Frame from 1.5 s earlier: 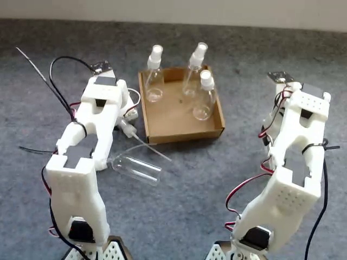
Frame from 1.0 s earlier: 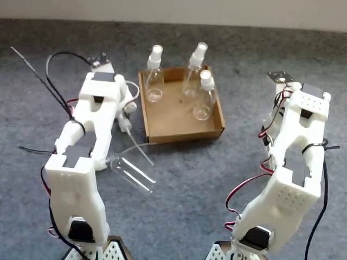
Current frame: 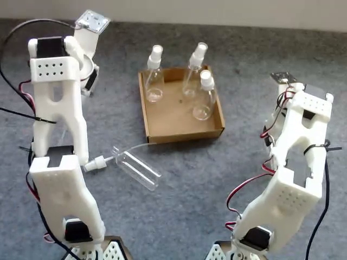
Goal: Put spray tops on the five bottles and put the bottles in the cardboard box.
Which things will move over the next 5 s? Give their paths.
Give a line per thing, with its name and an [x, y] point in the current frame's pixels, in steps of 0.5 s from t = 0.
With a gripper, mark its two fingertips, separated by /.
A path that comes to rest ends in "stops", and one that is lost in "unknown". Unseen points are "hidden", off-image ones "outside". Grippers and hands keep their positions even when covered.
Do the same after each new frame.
white spray top with straight tube: [70, 108] hidden hidden hidden hidden hidden hidden [74, 97] [91, 73] [138, 66] [170, 71]
clear plastic bottle: hidden hidden hidden hidden hidden hidden [259, 115] [187, 103] [160, 119] [161, 135] [163, 140]
left gripper: [68, 87]/[81, 92] [73, 96]/[87, 100] [79, 104]/[92, 109] [84, 113]/[97, 118] [84, 113]/[97, 118] [80, 108]/[94, 113] [62, 81]/[78, 85] [64, 75]/[86, 77] [80, 44]/[106, 48] [132, 40]/[156, 46] [168, 49]/[190, 56]
right gripper: [271, 152]/[292, 151] [268, 150]/[290, 149] [266, 148]/[289, 147] [264, 145]/[287, 145] [263, 146]/[285, 146] [261, 140]/[281, 140] [249, 106]/[271, 107] [174, 108]/[201, 99] [147, 127]/[173, 115] [147, 139]/[171, 124] [147, 143]/[171, 125]

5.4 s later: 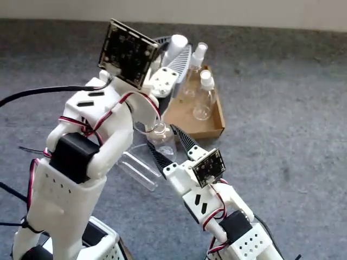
white spray top with straight tube: [170, 62] [169, 80] [161, 104] [155, 124] [157, 125] [159, 121] [160, 103] [159, 94] [155, 91] [152, 88] [154, 84]
clear plastic bottle: [162, 140] [162, 141] [162, 142] [163, 143] [162, 142] [162, 138] [162, 121] [160, 113] [159, 111] [157, 108] [158, 104]
left gripper: [170, 37]/[191, 45] [165, 57]/[186, 65] [156, 83]/[177, 89] [148, 104]/[169, 108] [141, 103]/[161, 108] [121, 103]/[144, 109] [79, 121]/[100, 123] [63, 129]/[83, 129] stops
right gripper: [147, 141]/[171, 125] [147, 141]/[171, 125] [148, 144]/[170, 125] [149, 146]/[170, 126] [148, 145]/[170, 126] [146, 139]/[171, 122] [146, 119]/[172, 104] [145, 109]/[171, 95] [143, 105]/[167, 93] [142, 102]/[164, 90] [143, 97]/[165, 88]

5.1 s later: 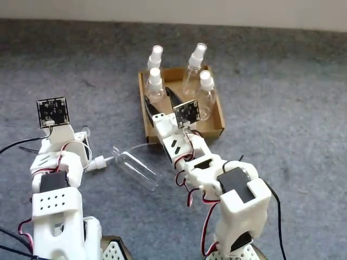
white spray top with straight tube: [156, 83] [156, 82] [161, 81] [157, 83] [157, 82] [166, 84] stops
white spray top with curved tube: [105, 160] [105, 160] [105, 160] [105, 160] [105, 160] [105, 160] [105, 160] [105, 160] [105, 159] [101, 163] [100, 165]
clear plastic bottle: [138, 169] [138, 169] [138, 169] [138, 169] [138, 169] [138, 169] [138, 169] [138, 169] hidden [115, 179] [166, 172]
left gripper: [65, 129]/[85, 128] [65, 129]/[85, 128] [65, 129]/[85, 128] [65, 129]/[85, 128] [65, 129]/[85, 128] [66, 131]/[86, 130] [62, 129]/[82, 128] [37, 129]/[57, 126] outside outside [48, 165]/[79, 163]
right gripper: [144, 96]/[166, 87] [144, 95]/[166, 87] [149, 94]/[171, 85] [147, 96]/[169, 86] [147, 95]/[170, 85] [147, 95]/[179, 82] [137, 125]/[165, 113] [124, 165]/[149, 148] [118, 187]/[136, 165] [113, 189]/[126, 168] [156, 177]/[172, 163]

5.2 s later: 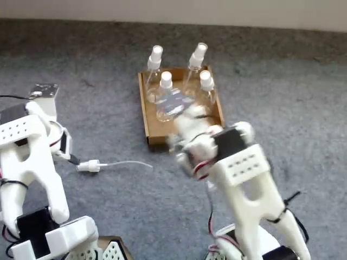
white spray top with curved tube: [101, 165] [101, 165] [104, 165] [106, 164] [109, 164] [110, 164] [101, 158] [90, 153] [94, 159] [98, 166] [100, 168]
clear plastic bottle: [200, 167] [265, 167] [266, 166] [266, 165] [267, 165] [267, 166] [264, 162] [265, 155] [272, 159] [279, 163] [279, 162]
left gripper: [48, 165]/[79, 163] [75, 165]/[103, 164] [87, 159]/[106, 165] [98, 152]/[109, 166] [110, 146]/[112, 167] [107, 149]/[120, 158] [99, 141]/[115, 146] [87, 136]/[102, 141] [91, 143]/[106, 147] [95, 149]/[110, 153] [97, 152]/[111, 155]
right gripper: [187, 168]/[205, 158] [255, 168]/[274, 162] [255, 168]/[275, 161] [256, 167]/[275, 161] [256, 166]/[276, 160] [257, 168]/[277, 161] [254, 164]/[274, 158] [255, 158]/[276, 152] [262, 163]/[283, 157] [268, 168]/[290, 162] [268, 164]/[292, 159]

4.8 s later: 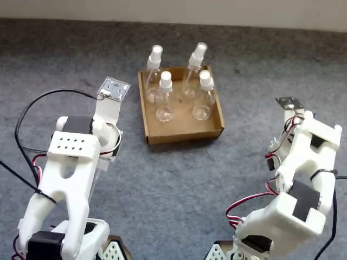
white spray top with curved tube: [100, 168] [100, 168] [100, 168] [96, 154] [97, 137] [118, 113] [139, 89] [157, 81] [168, 77] [160, 103] [157, 126]
clear plastic bottle: [282, 165] [275, 157] [273, 158] [259, 136] [241, 122] [205, 134] [169, 147] [164, 149] [165, 149] [165, 150] [166, 152]
left gripper: [97, 152]/[111, 155] [97, 152]/[111, 155] [97, 152]/[111, 155] [91, 131]/[107, 135] [91, 110]/[108, 113] [112, 85]/[131, 89] [134, 60]/[155, 65] [153, 51]/[173, 57] [165, 48]/[184, 54] [155, 80]/[172, 84] [151, 105]/[166, 110]
right gripper: [271, 169]/[294, 162] [265, 157]/[287, 153] [261, 162]/[282, 157] [247, 139]/[269, 134] [229, 123]/[251, 117] [191, 136]/[215, 126] [153, 150]/[179, 136] [148, 148]/[171, 134] [148, 149]/[172, 133] [148, 151]/[172, 134] [150, 159]/[172, 136]

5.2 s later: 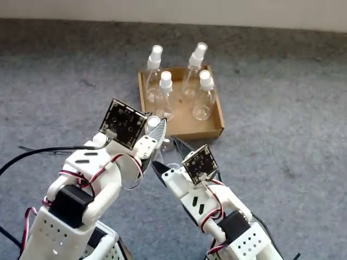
white spray top with curved tube: [156, 134] [158, 134] [160, 129] [162, 122] [164, 116] [158, 103] [156, 91] [162, 87] stops
clear plastic bottle: [166, 153] [166, 151] [166, 146] [166, 140] [166, 134] [160, 123] [158, 111] [161, 107] stops
left gripper: [151, 113]/[165, 119] [140, 102]/[163, 111] [119, 110]/[144, 117] [96, 122]/[120, 127] [72, 135]/[96, 138] [70, 141]/[93, 142] [71, 144]/[94, 144] stops
right gripper: [151, 162]/[172, 136] [149, 152]/[172, 134] [149, 144]/[173, 128] [149, 137]/[174, 121] [150, 129]/[175, 114] [144, 117]/[169, 103] [142, 106]/[167, 94] [146, 102]/[170, 93] stops

